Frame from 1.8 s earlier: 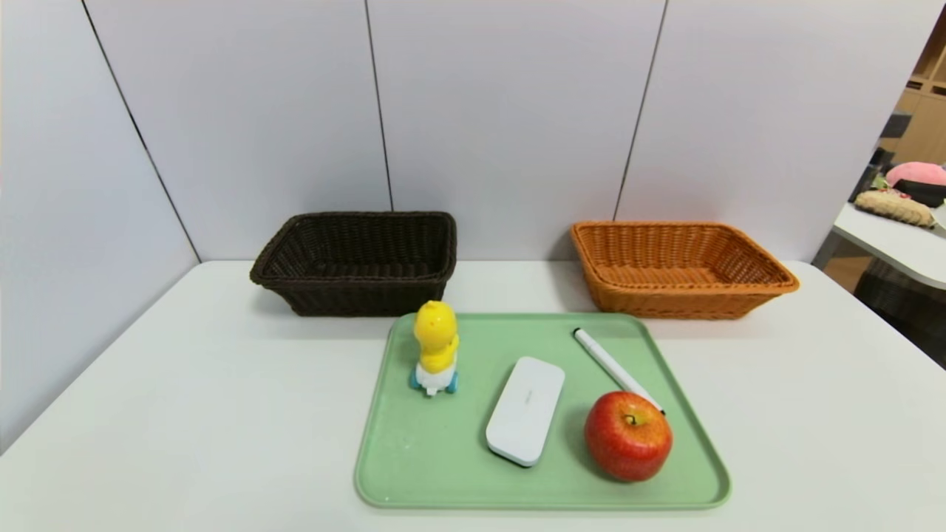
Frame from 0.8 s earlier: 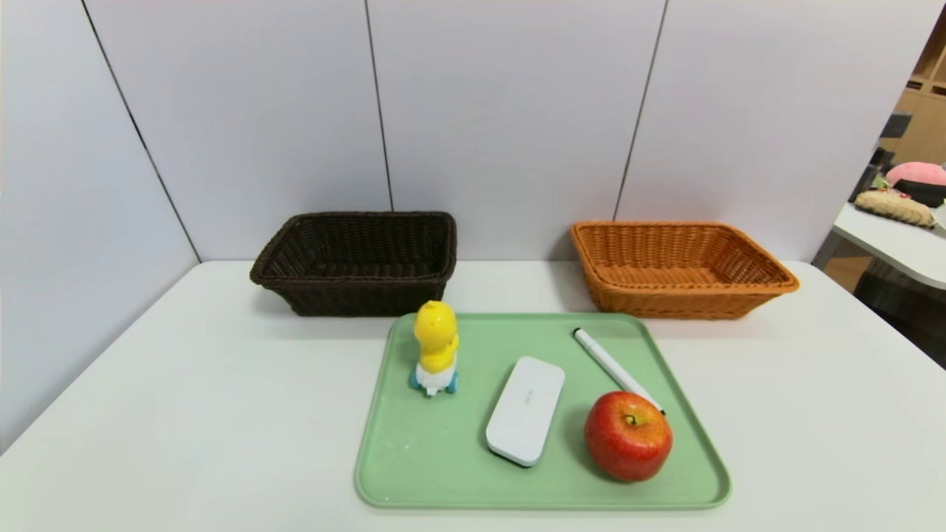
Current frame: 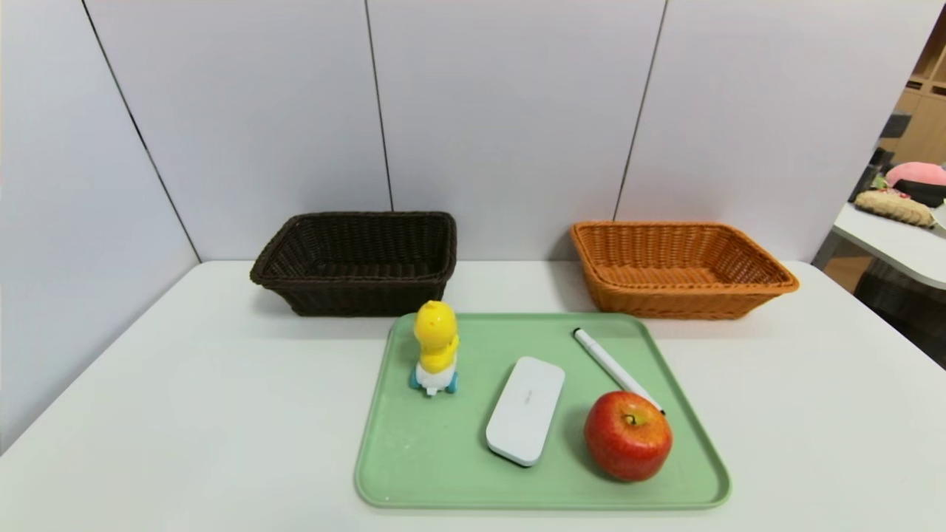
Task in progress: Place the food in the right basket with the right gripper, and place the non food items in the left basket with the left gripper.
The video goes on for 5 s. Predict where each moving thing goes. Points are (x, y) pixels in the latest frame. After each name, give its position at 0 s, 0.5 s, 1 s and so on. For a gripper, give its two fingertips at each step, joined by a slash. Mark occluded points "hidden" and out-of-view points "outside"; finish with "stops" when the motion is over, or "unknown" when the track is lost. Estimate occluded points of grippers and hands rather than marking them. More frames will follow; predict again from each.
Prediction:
robot's left gripper: outside (31, 449)/(119, 470) (117, 384)/(194, 401) (214, 375)/(280, 405) (301, 408)/(366, 453) (369, 413)/(447, 453) (409, 379)/(488, 406) (409, 357)/(484, 383) (421, 359)/(496, 386) (428, 347)/(502, 373) (419, 351)/(492, 376)
robot's right gripper: outside outside (868, 470)/outside (795, 457)/(858, 426) (761, 456)/(819, 421) (748, 447)/(805, 415) (730, 421)/(788, 394) stops

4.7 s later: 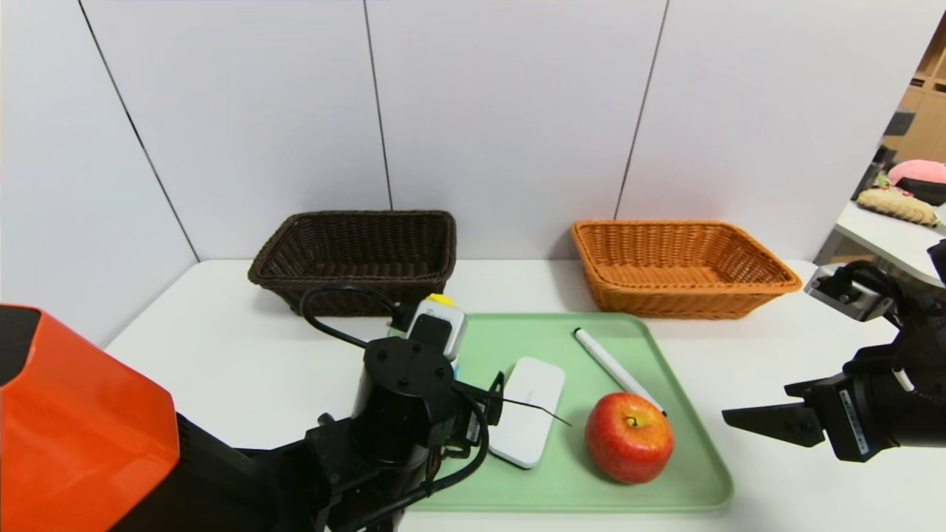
robot's left gripper: (426, 350)/(499, 375) (415, 352)/(486, 375) (406, 352)/(475, 371) (407, 342)/(475, 359) (411, 341)/(479, 358) (410, 339)/(476, 355) (409, 332)/(474, 346) (416, 331)/(468, 344) (428, 333)/(456, 339) (425, 329)/(453, 335) (426, 324)/(457, 332)

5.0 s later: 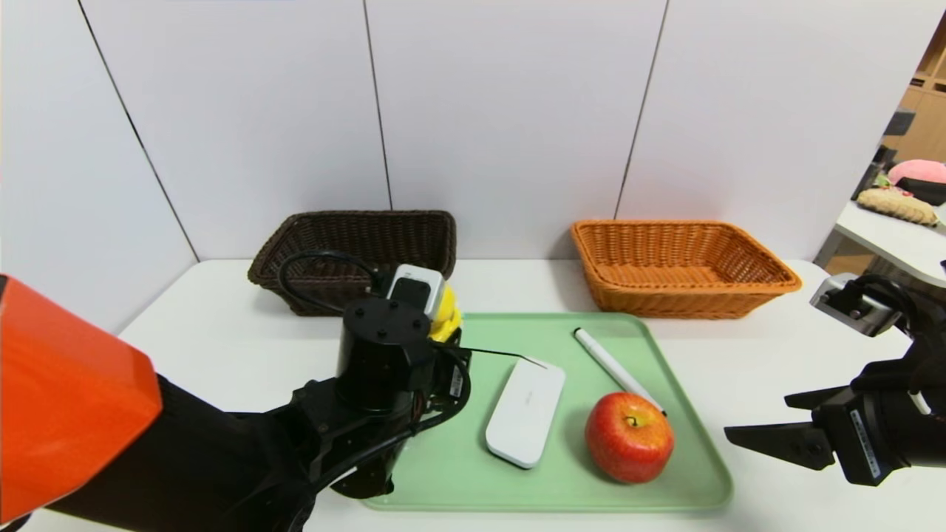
yellow duck toy: (436, 328) (404, 271) (361, 211) (338, 199) (331, 217) (332, 232) (337, 245) hidden hidden hidden hidden
robot's left gripper: (426, 324)/(457, 332) (397, 273)/(430, 281) (348, 208)/(379, 212) (330, 209)/(357, 211) (322, 225)/(347, 227) (325, 234)/(349, 236) (319, 235)/(358, 238) (303, 220)/(356, 223) (292, 195)/(359, 196) (359, 235)/(438, 240) (425, 341)/(511, 378)
robot's right gripper: (733, 437)/(788, 403) (732, 428)/(788, 394) (721, 405)/(777, 374) (718, 407)/(773, 376) (713, 410)/(768, 380) (713, 411)/(768, 382) (713, 412)/(768, 383) (714, 411)/(770, 381) (719, 410)/(775, 380) (725, 412)/(781, 381) (727, 414)/(783, 382)

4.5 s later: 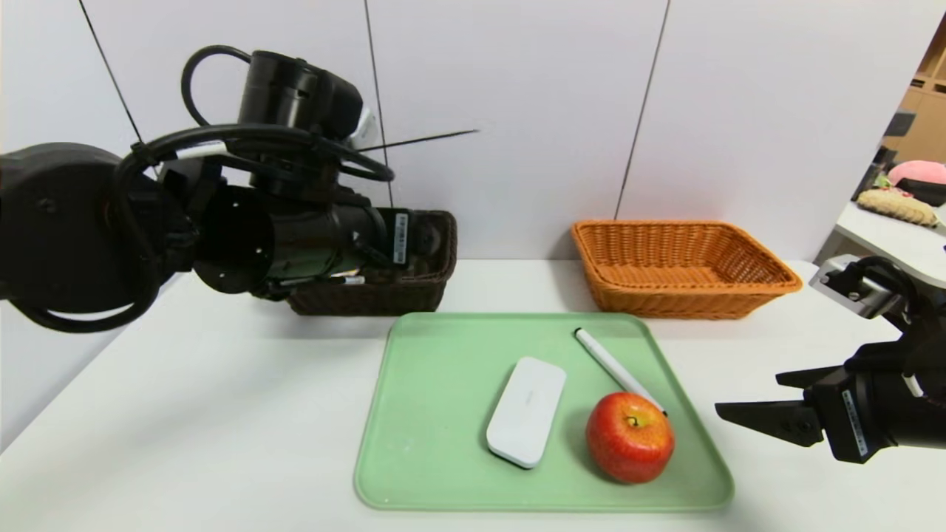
robot's left gripper: (354, 231)/(433, 235) (422, 336)/(509, 372) (452, 368)/(533, 406) (469, 370)/(548, 406) (480, 374)/(558, 410) (489, 379)/(565, 415) (486, 377)/(561, 413) (476, 367)/(549, 404) (477, 369)/(551, 406) (487, 379)/(562, 415) (489, 382)/(562, 416)

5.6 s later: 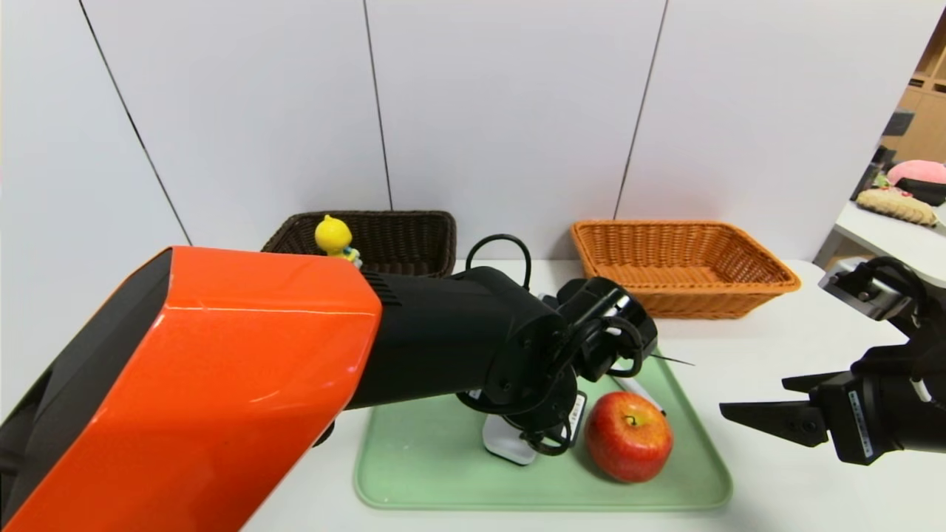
flat white case: (528, 409) (519, 379) (438, 285) (365, 225) (347, 207) (359, 214) (372, 221) (383, 233) (392, 265) (395, 273) (395, 273)
robot's left gripper: (501, 391)/(543, 410) (496, 367)/(540, 384) (429, 278)/(474, 293) (352, 212)/(392, 230) (340, 196)/(370, 217) (347, 184)/(372, 206) (361, 195)/(384, 217) (380, 215)/(400, 237) (384, 226)/(412, 257) (373, 196)/(416, 226) (362, 262)/(420, 289)
robot's right gripper: (729, 413)/(786, 385) (729, 412)/(787, 385) (729, 409)/(786, 382) (730, 414)/(788, 386) (731, 413)/(788, 385) (730, 418)/(788, 390) (730, 417)/(788, 391) (732, 418)/(791, 392) (734, 415)/(793, 390) (732, 408)/(791, 383) (705, 396)/(758, 363)

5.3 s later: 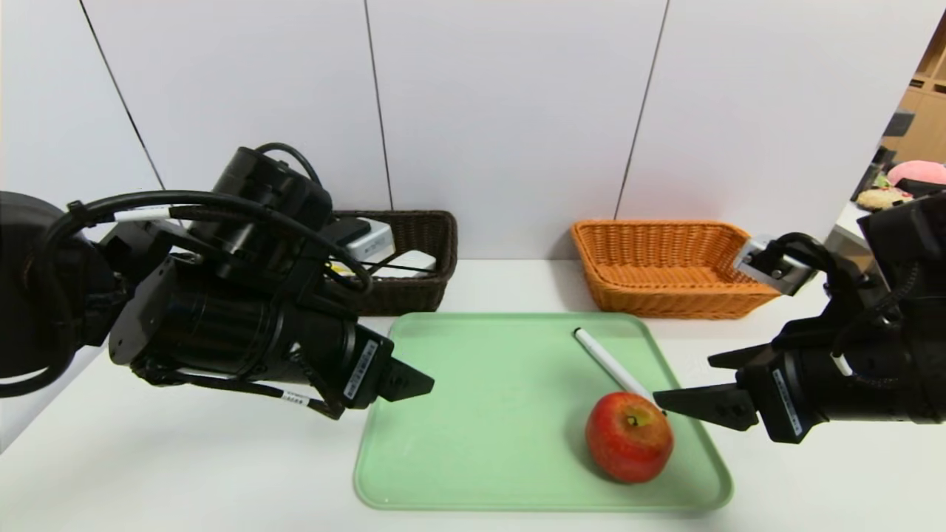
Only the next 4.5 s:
red apple: (628, 436) (628, 436) (628, 436) (628, 435) (627, 435) (633, 373) (650, 306) (674, 270) (697, 234) (690, 221)
robot's left gripper: (362, 340)/(429, 376) (372, 365)/(441, 406) (375, 366)/(444, 405) (376, 370)/(445, 409) (377, 370)/(446, 410) (378, 367)/(447, 406) (382, 359)/(451, 397) (388, 353)/(457, 389) (391, 357)/(459, 393) (391, 362)/(459, 398)
robot's right gripper: (667, 401)/(717, 363) (634, 412)/(683, 374) (610, 437)/(658, 393) (595, 461)/(642, 413) (603, 462)/(638, 426) (601, 410)/(637, 379) (628, 295)/(671, 278) (657, 248)/(703, 241) (674, 239)/(719, 236) (671, 227)/(715, 225)

